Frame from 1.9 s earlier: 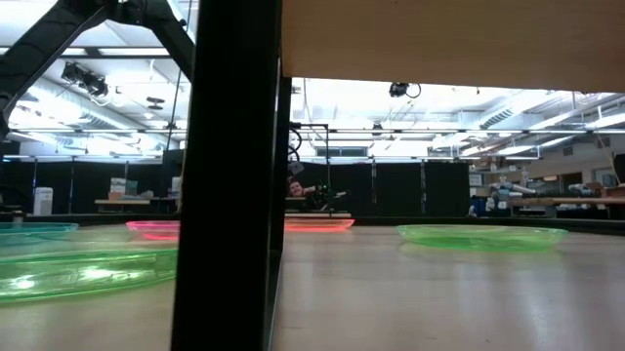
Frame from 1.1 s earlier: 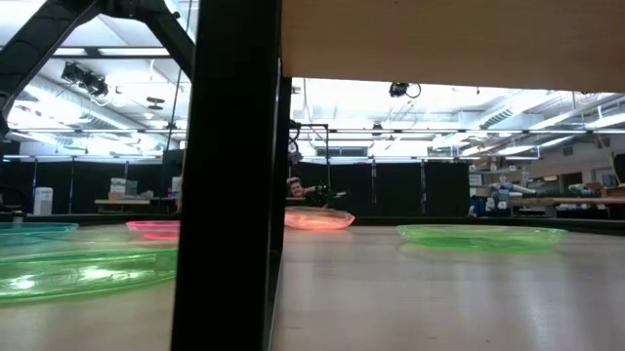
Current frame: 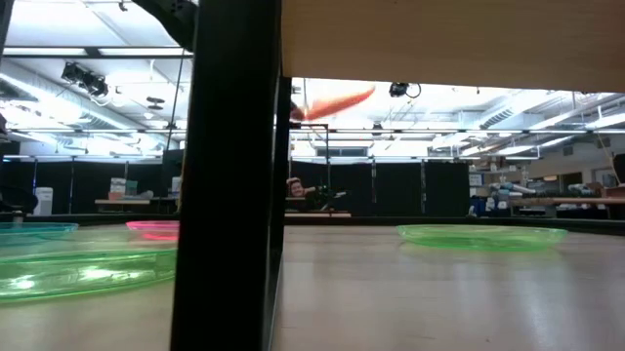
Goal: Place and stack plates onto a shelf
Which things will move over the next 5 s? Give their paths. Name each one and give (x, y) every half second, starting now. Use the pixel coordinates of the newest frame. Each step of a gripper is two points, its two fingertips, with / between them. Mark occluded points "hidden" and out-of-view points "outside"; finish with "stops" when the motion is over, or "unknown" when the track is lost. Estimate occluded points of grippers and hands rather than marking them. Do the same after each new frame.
left gripper: (302, 112)/(303, 119) (323, 71)/(323, 79) outside outside outside outside outside outside outside outside outside

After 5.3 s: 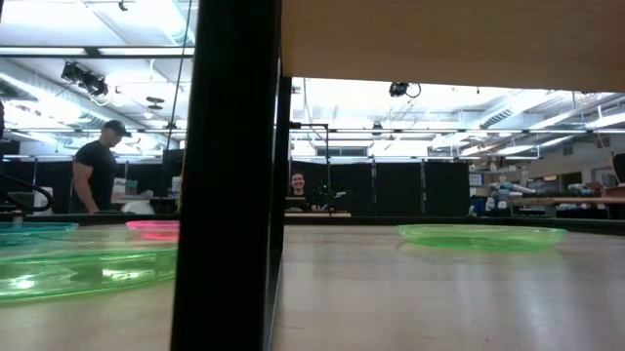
left gripper: outside outside outside outside outside (215, 215)/(191, 223) (213, 218)/(189, 225) (203, 221)/(182, 227) (195, 224)/(178, 228) (191, 225)/(178, 228) (187, 225)/(179, 228)
right gripper: outside outside (446, 95)/(442, 91) (442, 108)/(438, 102) (438, 121)/(434, 113) (436, 129)/(432, 120) stops

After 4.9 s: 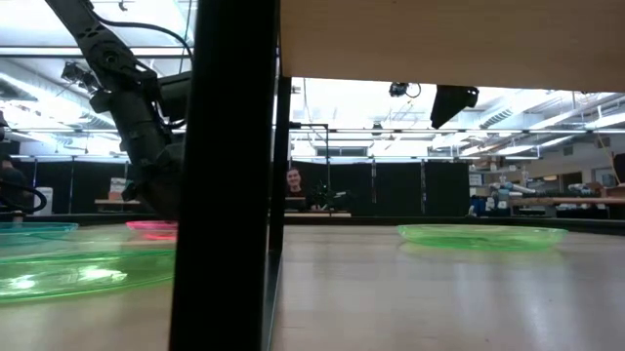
pink translucent plate: (178, 228) (185, 228) (213, 222) (271, 190) (304, 147) (321, 123) (326, 115) (327, 110) (329, 107) stops
left gripper: (187, 225)/(179, 228) (186, 225)/(181, 229) (202, 219)/(197, 224) (240, 182)/(236, 188) (271, 147)/(268, 153) (287, 126)/(285, 132) (292, 115)/(289, 122) (294, 108)/(291, 117) (294, 107)/(291, 117) (294, 107)/(291, 117) (294, 106)/(289, 122)
right gripper: (436, 129)/(432, 120) (436, 129)/(432, 120) (436, 129)/(432, 120) (410, 116)/(406, 105) (381, 97)/(374, 87) (374, 89)/(366, 79) (372, 87)/(363, 74) (369, 90)/(358, 77) (364, 97)/(350, 87) (364, 92)/(352, 85) (361, 92)/(353, 86)

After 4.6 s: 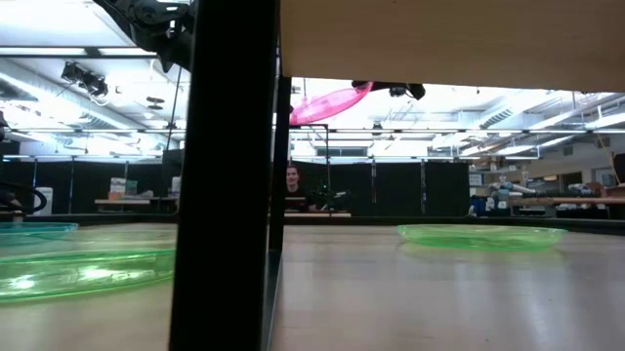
left gripper: (294, 107)/(291, 117) (294, 106)/(288, 124) (295, 103)/(284, 131) (297, 93)/(277, 133) (281, 88)/(261, 130) (275, 86)/(255, 127) (273, 85)/(253, 125) (270, 83)/(250, 123) (269, 77)/(250, 118) (268, 70)/(250, 111) (268, 63)/(250, 104)

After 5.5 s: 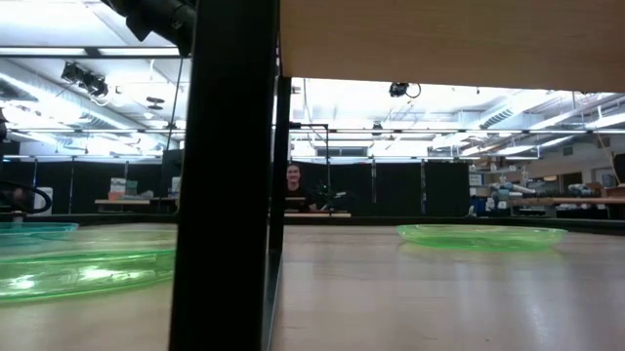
right gripper: outside outside outside outside outside outside outside (490, 94)/(485, 90) (461, 105)/(456, 100) (447, 137)/(441, 127) (444, 169)/(440, 160)

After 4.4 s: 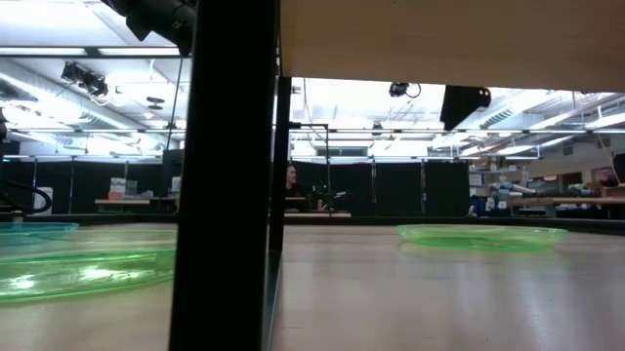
green translucent plate: (481, 236) (481, 236) (481, 236) (481, 236) (481, 236) (481, 232) (478, 220) (475, 218) (458, 229) (421, 219) (395, 199)
right gripper: (447, 131)/(441, 121) (445, 162)/(440, 154) (442, 194)/(438, 186) (453, 213)/(446, 208) (463, 231)/(454, 229) (461, 231)/(454, 229) (459, 232)/(454, 229) (456, 230)/(452, 228) (443, 221)/(439, 219) (418, 206)/(414, 202) (401, 187)/(397, 182)

